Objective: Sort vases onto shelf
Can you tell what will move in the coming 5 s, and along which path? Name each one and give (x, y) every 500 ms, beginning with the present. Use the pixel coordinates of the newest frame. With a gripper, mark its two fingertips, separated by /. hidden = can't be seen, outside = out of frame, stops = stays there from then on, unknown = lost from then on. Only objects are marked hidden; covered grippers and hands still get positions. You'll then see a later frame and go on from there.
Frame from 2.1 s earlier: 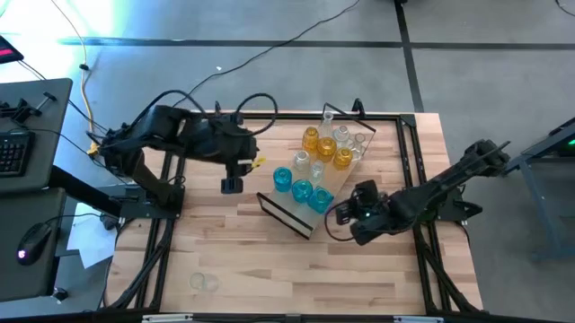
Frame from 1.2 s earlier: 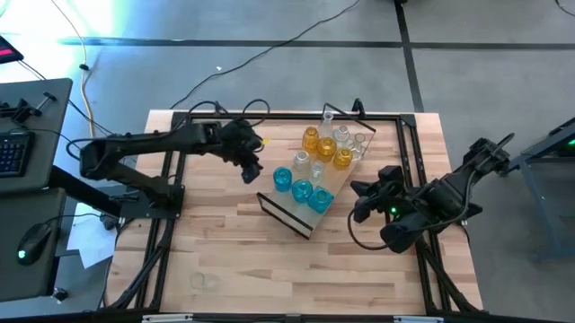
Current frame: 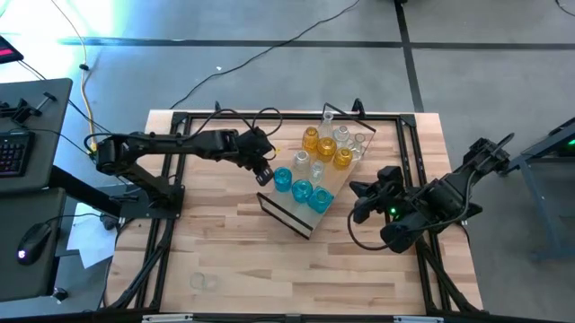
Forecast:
robot's left gripper: (269, 166)/(269, 166) (273, 171)/(273, 171) (278, 175)/(278, 175) (277, 174)/(277, 174) (271, 164)/(271, 164) (277, 167)/(277, 167) (281, 170)/(281, 170) (280, 174)/(280, 174) (262, 156)/(262, 156) (225, 214)/(225, 214) (203, 282)/(203, 282)
robot's right gripper: (350, 184)/(350, 184) (350, 184)/(350, 184) (350, 184)/(350, 184) (348, 186)/(348, 186) (347, 186)/(347, 186) (347, 186)/(347, 186) (347, 187)/(347, 187) (347, 187)/(347, 187) (347, 188)/(347, 188) (347, 192)/(347, 192) (347, 196)/(347, 196)

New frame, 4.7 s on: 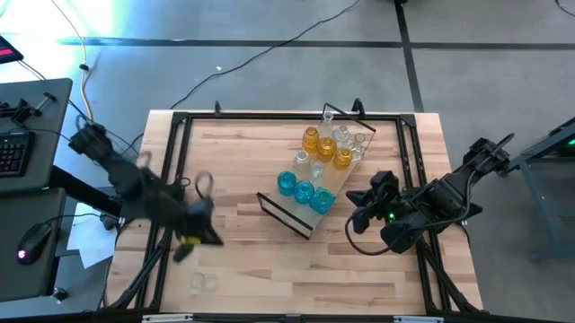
clear glass vase: (204, 282) (204, 282) (204, 282) (204, 282) (204, 282) (204, 282) (203, 281) (203, 281) (213, 252) (241, 212) (270, 171)
robot's left gripper: (223, 243)/(223, 243) (196, 284)/(196, 285) (192, 265)/(193, 276) (192, 262)/(194, 276) (199, 269)/(200, 284) (199, 274)/(199, 283) (198, 277)/(198, 278) (198, 277)/(198, 278) (213, 250)/(213, 251) (225, 188)/(225, 189) (244, 168)/(244, 169)

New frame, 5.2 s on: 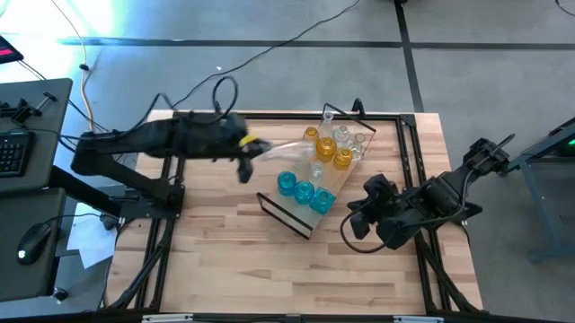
clear glass vase: (284, 152) (309, 154) (334, 156) (347, 159) (344, 165) (340, 171) (338, 172) (336, 172) stops
robot's left gripper: (269, 147)/(269, 148) (322, 146)/(322, 146) (337, 154)/(337, 155) (337, 153)/(337, 153) (332, 159)/(332, 160) (331, 165)/(332, 166) (329, 166)/(330, 166) (329, 166)/(329, 166) (327, 168)/(328, 169) (332, 167)/(333, 169) (334, 165)/(335, 168)
robot's right gripper: (348, 205)/(348, 205) (363, 217)/(363, 217) (375, 213)/(375, 213) (361, 198)/(361, 198) (361, 190)/(361, 190) (359, 187)/(359, 187) (351, 183)/(351, 183) (350, 181)/(350, 181) (340, 185)/(340, 185) stops

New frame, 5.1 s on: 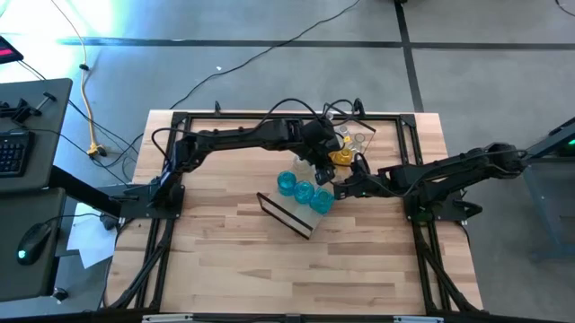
robot's left gripper: (334, 166)/(335, 169) (332, 169)/(333, 171) (332, 170)/(333, 172) (332, 170)/(334, 174) (333, 168)/(335, 173) (337, 164)/(338, 169) (335, 160)/(337, 165) (337, 151)/(339, 156) (325, 133)/(326, 139) (295, 114)/(297, 121) (288, 120)/(290, 127)
robot's right gripper: (338, 185)/(338, 185) (338, 186)/(338, 186) (338, 186)/(338, 186) (338, 185)/(338, 185) (337, 186)/(337, 186) (337, 186)/(337, 186) (337, 186)/(337, 186) (338, 187)/(338, 187) (349, 181)/(349, 181) (347, 180)/(347, 180) (342, 179)/(342, 179)

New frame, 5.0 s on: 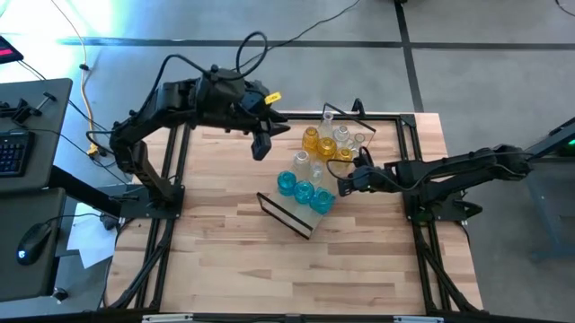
robot's left gripper: (288, 120)/(290, 127) (286, 123)/(288, 130) (286, 123)/(288, 130) (254, 111)/(257, 118) (188, 117)/(190, 124) (185, 153)/(185, 159) (188, 160)/(188, 165) (192, 163)/(193, 169) (196, 160)/(196, 166) (192, 153)/(192, 159) (200, 173)/(199, 180)
robot's right gripper: (342, 179)/(342, 179) (340, 178)/(340, 178) (337, 177)/(337, 177) (338, 176)/(338, 176) (349, 171)/(349, 171) (362, 186)/(362, 186) (377, 175)/(377, 175) (379, 175)/(379, 175) (376, 189)/(376, 189) (409, 184)/(409, 184) (431, 194)/(431, 194)

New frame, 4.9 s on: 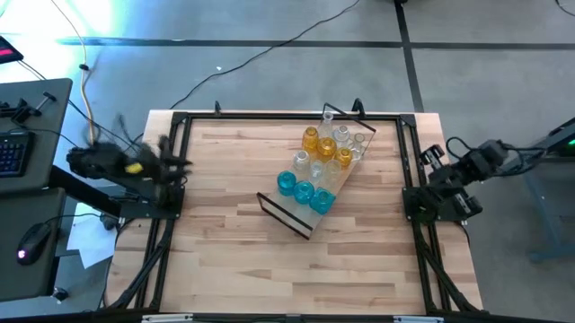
robot's left gripper: (192, 164)/(191, 171) (212, 192)/(210, 198) (226, 204)/(224, 210) (227, 205)/(225, 210) (227, 205)/(224, 211) (231, 202)/(230, 208) (232, 176)/(233, 181) (229, 170)/(230, 175) stops
robot's right gripper: (429, 188)/(429, 188) (418, 213)/(418, 213) (400, 225)/(400, 225) (396, 236)/(396, 236) (376, 229)/(376, 229) (373, 224)/(373, 224) (369, 216)/(369, 216) stops

